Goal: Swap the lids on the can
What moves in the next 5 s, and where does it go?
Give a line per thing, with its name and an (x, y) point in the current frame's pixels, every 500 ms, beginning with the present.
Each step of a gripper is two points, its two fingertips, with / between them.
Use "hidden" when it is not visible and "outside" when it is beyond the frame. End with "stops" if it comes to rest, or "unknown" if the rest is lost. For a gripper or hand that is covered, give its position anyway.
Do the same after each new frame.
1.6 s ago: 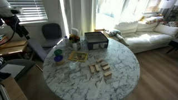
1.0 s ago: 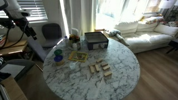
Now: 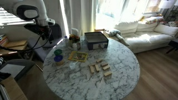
green lid: (58, 52) (58, 52) (58, 52) (58, 52) (57, 52) (59, 51) (62, 47) (67, 48) (74, 55) (76, 57) (76, 58)
gripper: (51, 43)/(44, 40) (56, 47)/(48, 42) (62, 51)/(55, 46) (62, 54)/(57, 50) (61, 53)/(60, 52) (62, 51)/(62, 51) (65, 47)/(64, 46) (68, 48)/(68, 48) (75, 54)/(75, 54) (78, 57)/(78, 56) (79, 60)/(78, 58)

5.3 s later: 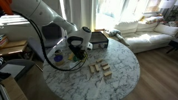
blue lid: (58, 58) (58, 58) (58, 58) (58, 58) (58, 58) (59, 58) (59, 57) (56, 49) (54, 49) (57, 50) (58, 51)
gripper: (80, 60)/(78, 56) (72, 59)/(67, 52) (62, 61)/(58, 53) (63, 64)/(59, 56) (63, 62)/(61, 59) (63, 60)/(63, 59) (63, 57)/(63, 56) (59, 50)/(59, 50) (57, 50)/(57, 50) (61, 51)/(61, 50) (61, 51)/(61, 51)

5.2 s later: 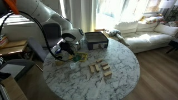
gripper: (61, 51)/(61, 50) (61, 51)/(61, 51) (61, 52)/(61, 52) (61, 52)/(60, 52) (61, 52)/(60, 52) (63, 54)/(59, 50) (68, 53)/(63, 48) (74, 57)/(70, 50) (74, 62)/(72, 54) (75, 62)/(74, 55) (76, 62)/(75, 55)

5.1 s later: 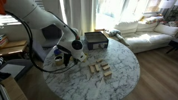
green lid: hidden hidden hidden hidden hidden (72, 55) (65, 56) (59, 57) (57, 57) stops
gripper: (75, 63)/(75, 55) (74, 62)/(74, 57) (74, 61)/(74, 60) (75, 60)/(75, 60) (76, 57)/(76, 56) (69, 53)/(68, 52) (61, 57)/(61, 56) (60, 58)/(59, 57) (60, 59)/(60, 59) (61, 60)/(60, 59) (61, 60)/(60, 59)

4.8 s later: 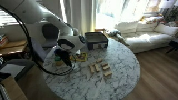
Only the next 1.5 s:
gripper: (61, 60)/(60, 59) (64, 62)/(60, 58) (68, 59)/(62, 53) (72, 50)/(64, 44)

